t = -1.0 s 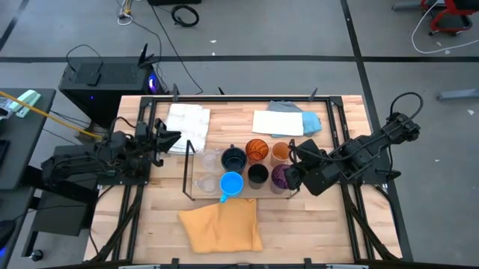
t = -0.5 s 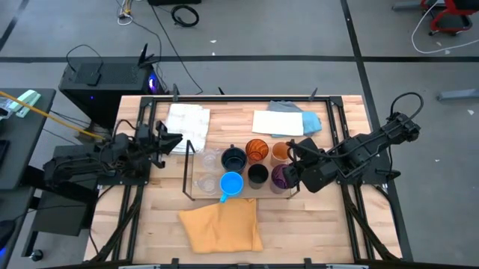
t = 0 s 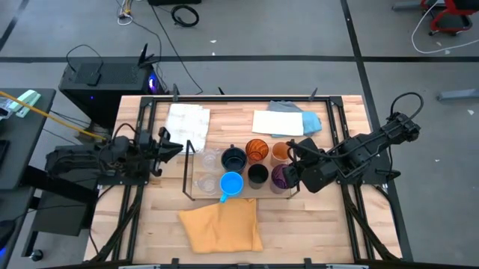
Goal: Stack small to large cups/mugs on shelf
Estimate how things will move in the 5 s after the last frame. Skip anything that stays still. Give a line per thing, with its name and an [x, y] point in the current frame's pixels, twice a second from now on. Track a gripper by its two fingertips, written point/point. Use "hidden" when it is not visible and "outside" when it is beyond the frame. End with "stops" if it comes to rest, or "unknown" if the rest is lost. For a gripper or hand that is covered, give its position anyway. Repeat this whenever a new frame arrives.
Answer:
robot's left gripper: [184, 146]/[183, 149] [187, 152]/[186, 154] [188, 158]/[188, 159] stops
robot's right gripper: [283, 170]/[289, 167] [282, 167]/[288, 164] [282, 167]/[288, 164] [277, 163]/[283, 160] [258, 148]/[258, 143] [301, 129]/[299, 123] [327, 128]/[324, 123] [314, 135]/[311, 131] [309, 139]/[306, 134] [322, 136]/[320, 131] [312, 142]/[310, 139]

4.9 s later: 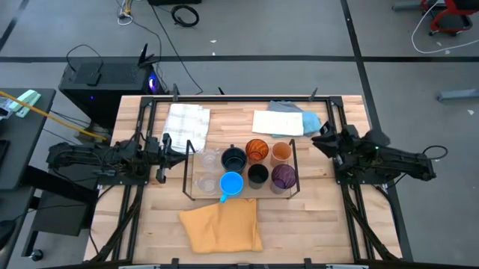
robot's right gripper: [314, 142]/[312, 138] [307, 144]/[306, 142] [308, 149]/[307, 148] [300, 154]/[300, 154] stops

